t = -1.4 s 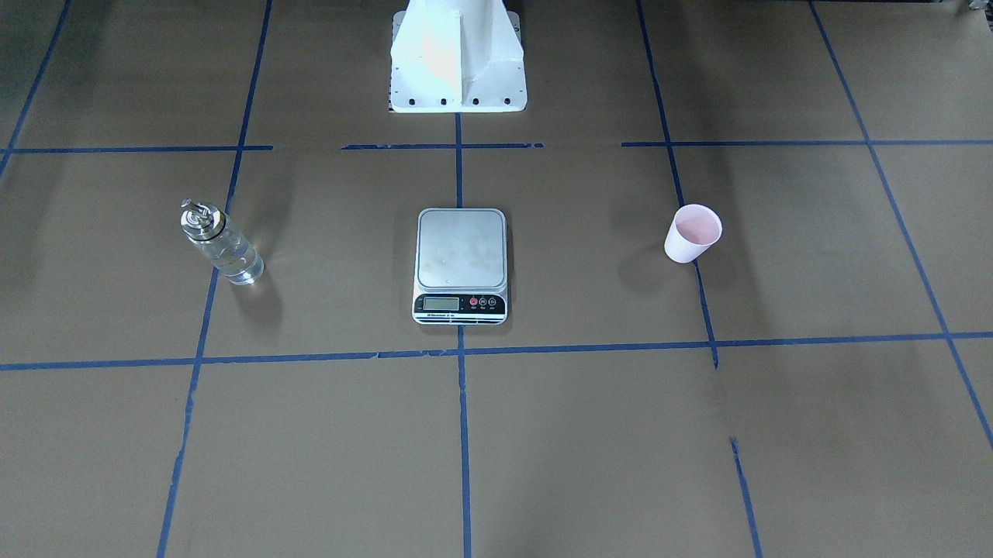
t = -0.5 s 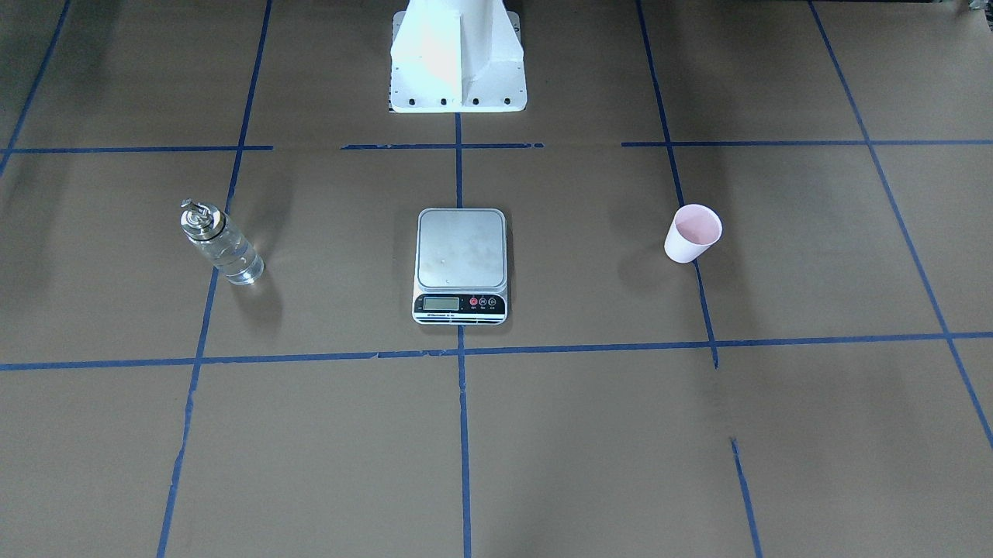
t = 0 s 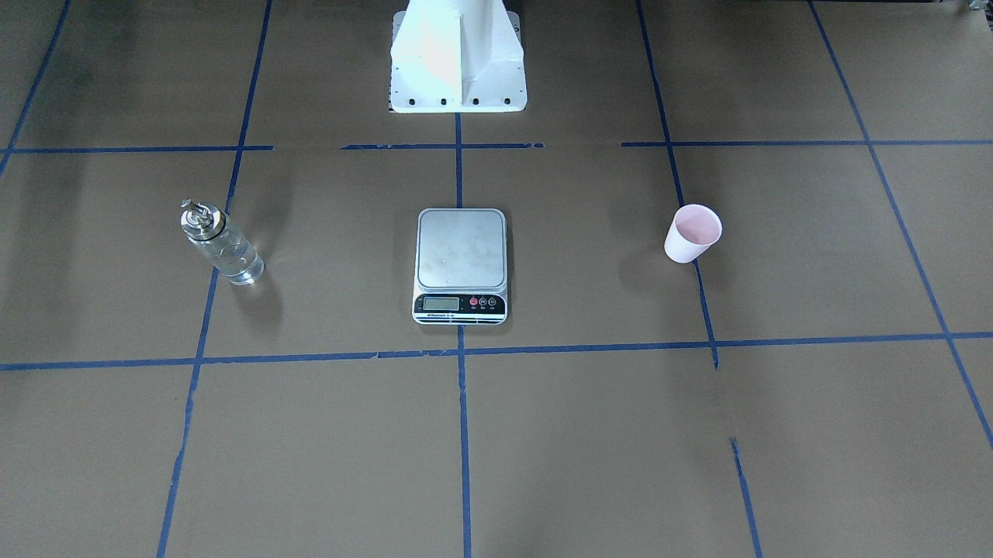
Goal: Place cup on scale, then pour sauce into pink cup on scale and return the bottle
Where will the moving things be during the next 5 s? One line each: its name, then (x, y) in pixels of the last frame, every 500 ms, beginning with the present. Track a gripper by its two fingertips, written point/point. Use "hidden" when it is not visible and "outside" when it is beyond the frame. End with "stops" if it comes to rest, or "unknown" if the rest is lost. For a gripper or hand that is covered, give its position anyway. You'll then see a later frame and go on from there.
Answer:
pink cup: (692, 233) (692, 233) (692, 233) (692, 233) (692, 233) (692, 233) (688, 231) (675, 229) (614, 228) (558, 234) (503, 241)
robot's left gripper: outside outside/(991, 217) (865, 259)/(808, 229) (792, 245)/(736, 233) (741, 233)/(701, 229) (733, 231)/(695, 228) (719, 232)/(709, 231) (706, 227)/(705, 226) (640, 226)/(639, 226) (533, 224)/(532, 224) (489, 238)/(488, 238)

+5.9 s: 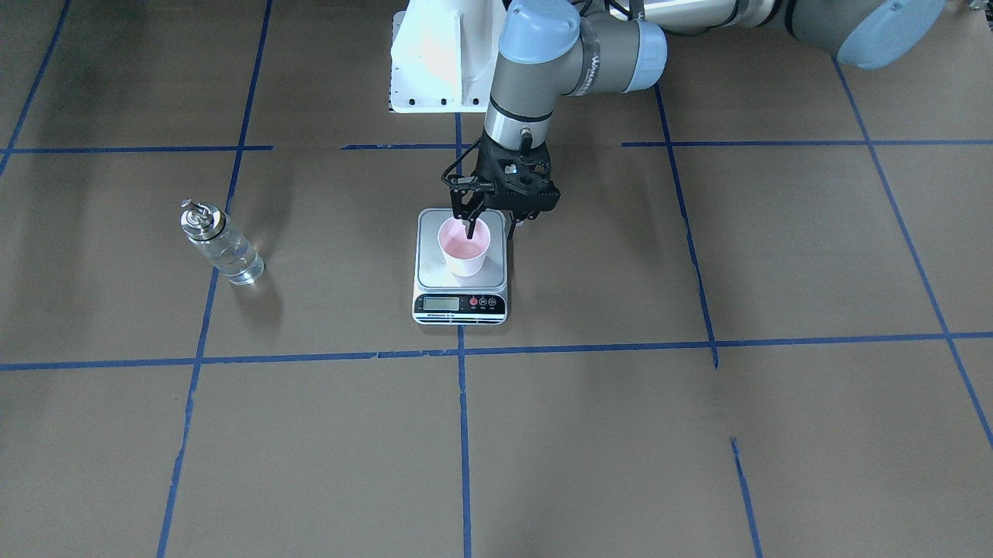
robot's left gripper: (504, 235)/(471, 234) (588, 220)/(527, 209) (848, 263)/(773, 245) outside outside outside stops
robot's right gripper: outside outside outside (145, 164)/(80, 182) (239, 148)/(177, 159) (273, 158)/(214, 165) (268, 210)/(214, 215) (270, 227)/(215, 231) (262, 241)/(205, 244) (259, 251)/(201, 253) (258, 254)/(201, 256)

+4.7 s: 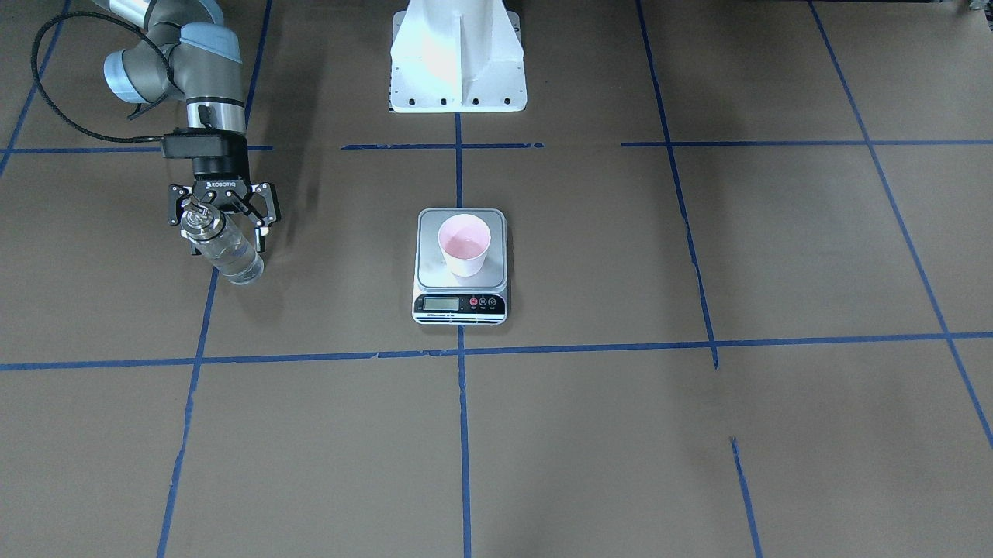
clear glass bottle with metal spout: (223, 243) (228, 241) (232, 239) (236, 237) (275, 240) (314, 243) (337, 246) (344, 248) (351, 251) stops
robot's right gripper: (260, 252)/(201, 254) (253, 258)/(206, 260) (248, 257)/(206, 260) (261, 255)/(215, 258) (292, 260)/(245, 264) (337, 268)/(293, 264) (351, 268)/(317, 256) (350, 273)/(331, 261) (346, 273)/(337, 260) stops

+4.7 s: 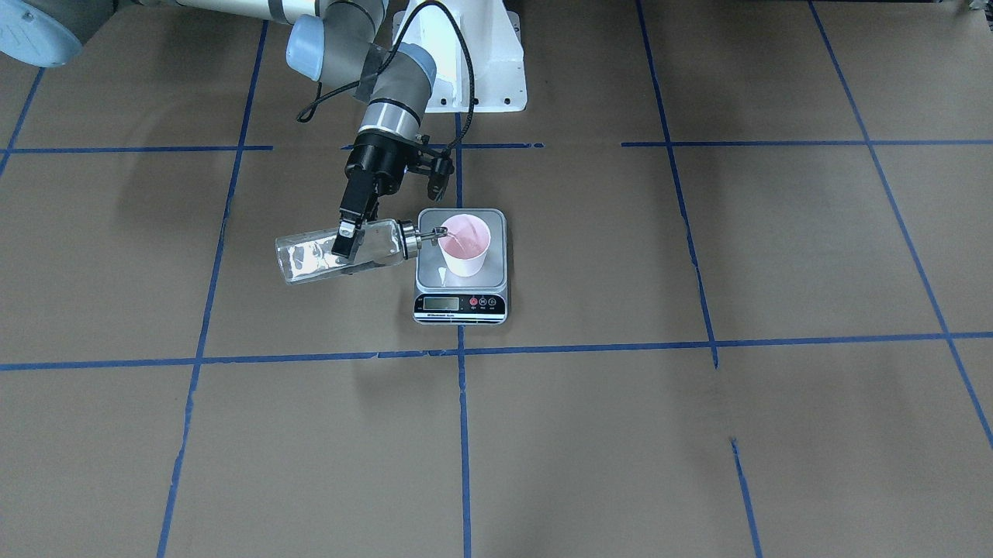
clear glass bottle with metal spout: (352, 250) (353, 250) (354, 250) (355, 249) (358, 248) (358, 246) (318, 243) (278, 240) (253, 239) (236, 239) (222, 239)
robot's right gripper: (344, 271)/(340, 257) (344, 271)/(341, 257) (344, 270)/(341, 256) (344, 270)/(341, 256) (350, 270)/(340, 255) (372, 266)/(339, 256) (377, 252)/(332, 253) (325, 253)/(282, 261) (266, 257)/(223, 262) (246, 257)/(204, 261) (248, 256)/(206, 261)

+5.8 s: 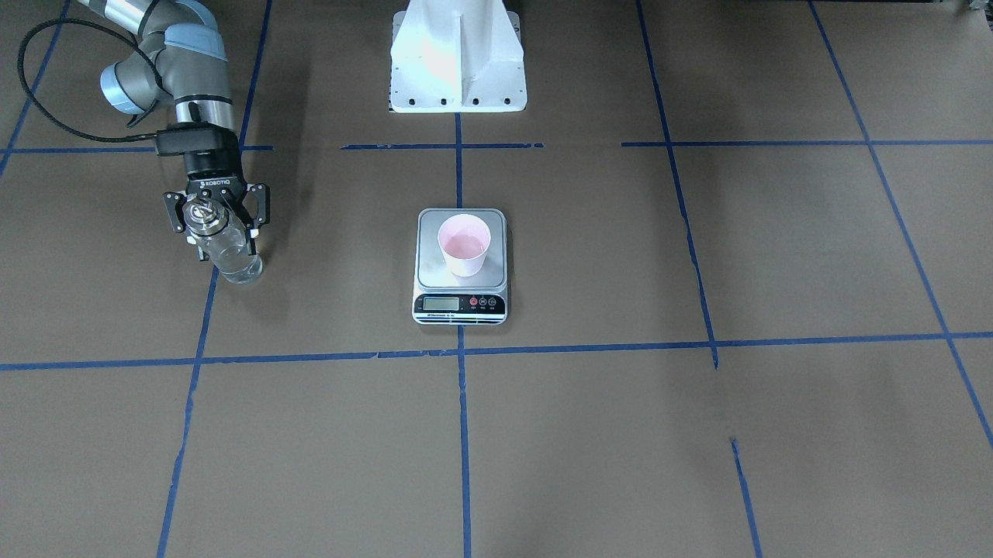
robot's right gripper: (250, 255)/(209, 260) (258, 249)/(199, 256) (257, 249)/(197, 256) (237, 237)/(180, 245) (247, 219)/(191, 229) (239, 214)/(183, 224) (197, 212)/(138, 222) (119, 229)/(54, 241) (14, 230)/outside outside outside

